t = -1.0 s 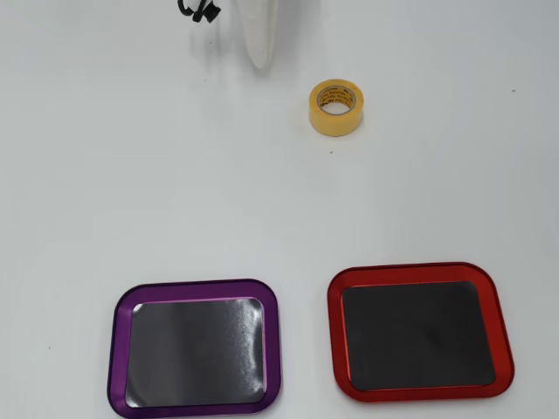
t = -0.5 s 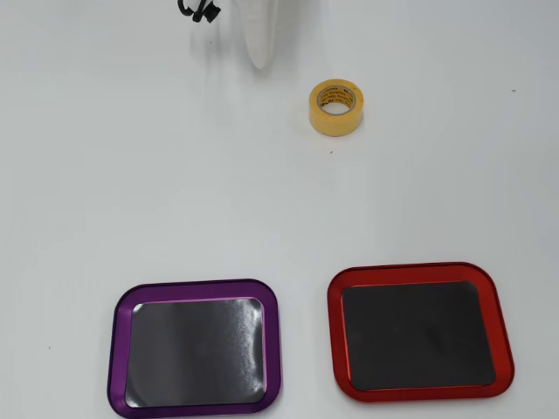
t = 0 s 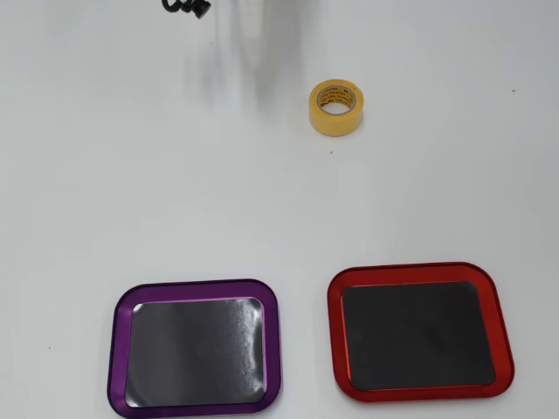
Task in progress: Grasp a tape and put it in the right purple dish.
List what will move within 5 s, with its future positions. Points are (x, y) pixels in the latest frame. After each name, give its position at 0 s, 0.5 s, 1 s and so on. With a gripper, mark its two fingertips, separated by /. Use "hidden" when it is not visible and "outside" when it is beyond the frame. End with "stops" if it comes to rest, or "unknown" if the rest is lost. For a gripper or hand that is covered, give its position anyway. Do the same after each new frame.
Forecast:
yellow tape roll: (336, 107) (336, 107) (336, 107) (336, 107) (336, 107) (326, 97) (280, 7) (235, 150) (214, 259) (222, 326) (222, 326)
gripper: (254, 61)/(254, 61) (302, 49)/(313, 58) (308, 62)/(320, 73) (312, 70)/(325, 80) (310, 90)/(322, 104) (313, 83)/(313, 83) (246, 35)/(246, 34) (205, 155)/(205, 155) (206, 253)/(207, 254) (211, 232)/(213, 249) (202, 26)/(195, 40)

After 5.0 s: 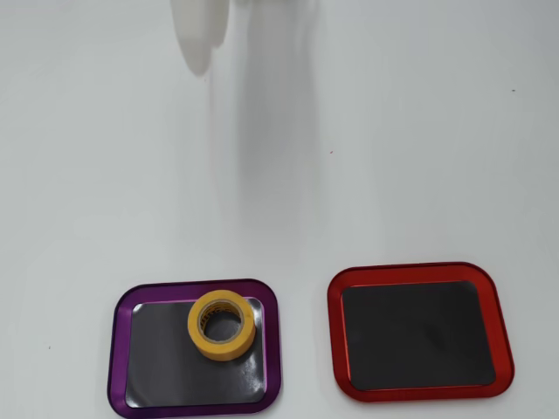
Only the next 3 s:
gripper: (202, 26)/(195, 40) outside (247, 66)/(243, 70) (253, 69)/(252, 70) stops

